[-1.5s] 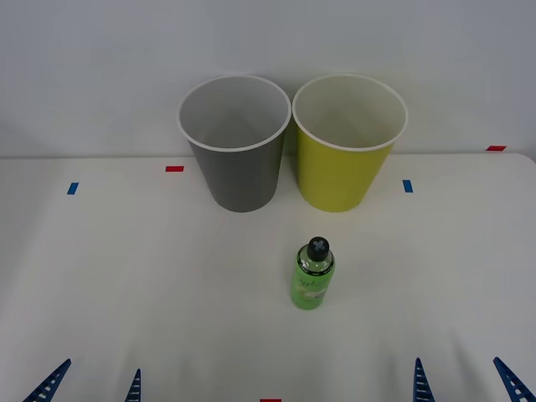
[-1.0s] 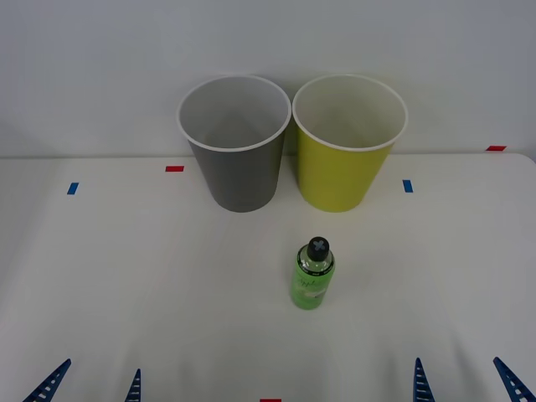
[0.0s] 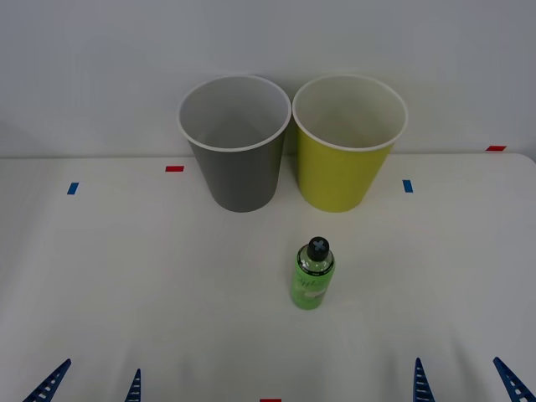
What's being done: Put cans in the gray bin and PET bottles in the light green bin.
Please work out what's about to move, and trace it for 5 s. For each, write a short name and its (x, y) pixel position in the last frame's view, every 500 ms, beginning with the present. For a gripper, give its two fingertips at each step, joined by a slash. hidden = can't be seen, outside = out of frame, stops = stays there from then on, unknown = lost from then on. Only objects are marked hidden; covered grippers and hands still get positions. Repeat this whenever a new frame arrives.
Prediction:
green PET bottle with black cap: (312, 275) (312, 275) (312, 275) (312, 275) (312, 275) (312, 275) (312, 275) (312, 275) (313, 275) (315, 273) (322, 263)
robot's right gripper: (421, 361)/(494, 360) (417, 363)/(488, 362) (394, 355)/(462, 347) (344, 329)/(405, 310) (313, 306)/(370, 285) (298, 284)/(353, 263) (287, 269)/(341, 248) (281, 267)/(334, 246) (283, 267)/(330, 247) (304, 256)/(312, 252) (309, 248)/(317, 245)

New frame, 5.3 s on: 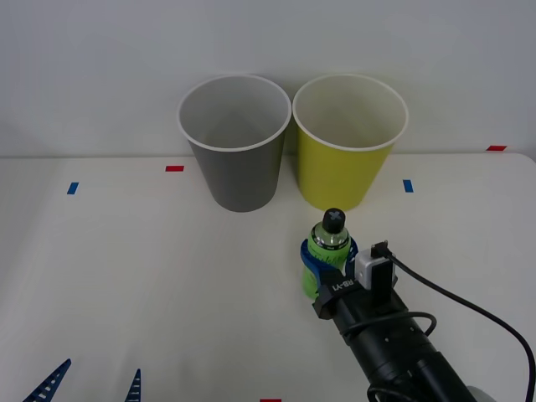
green PET bottle with black cap: (326, 257) (337, 231) (349, 202) (370, 144) (382, 87) (383, 45) (382, 34) (377, 36) (365, 56) (348, 128) (346, 150)
robot's right gripper: (315, 236)/(323, 233) (323, 221)/(332, 218) (335, 176)/(344, 174) (353, 117)/(363, 116) (388, 33)/(398, 34) outside (381, 3)/(390, 4) (371, 8)/(380, 9) (355, 6)/(382, 8) outside/(397, 2) (354, 39)/(417, 44)

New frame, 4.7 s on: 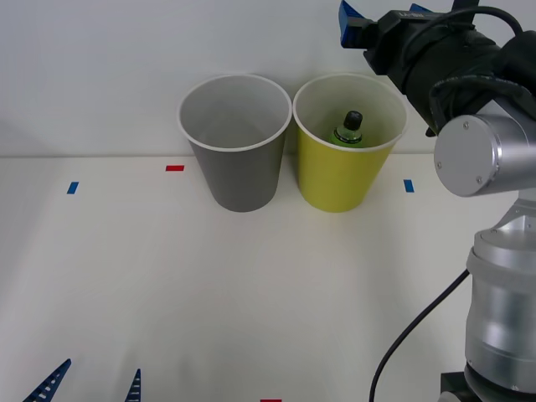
green PET bottle with black cap: (342, 152) (348, 149) (354, 145) stops
robot's right gripper: outside/(407, 1) (360, 68)/(423, 71) (371, 147)/(432, 147) (365, 170)/(426, 167) (362, 169)/(427, 162) (371, 208)/(438, 196) (400, 264)/(469, 258) (424, 326)/(496, 322) (422, 372)/(494, 370) stops

